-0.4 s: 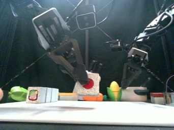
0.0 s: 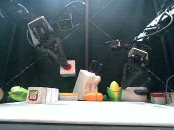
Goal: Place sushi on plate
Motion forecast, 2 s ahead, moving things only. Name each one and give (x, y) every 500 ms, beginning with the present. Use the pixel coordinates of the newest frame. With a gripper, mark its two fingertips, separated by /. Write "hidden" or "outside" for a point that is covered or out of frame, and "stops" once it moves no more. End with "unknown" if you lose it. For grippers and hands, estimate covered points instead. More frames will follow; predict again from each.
sushi piece with red center: (68, 68) (53, 61) hidden hidden hidden
left gripper: (67, 66)/(65, 68) (52, 60)/(51, 61) (50, 71)/(47, 72) (47, 83)/(44, 83) (45, 94)/(41, 94)
right gripper: (123, 89)/(122, 88) (122, 90)/(121, 89) (121, 90)/(120, 89) (121, 90)/(120, 90) (120, 91)/(119, 90)

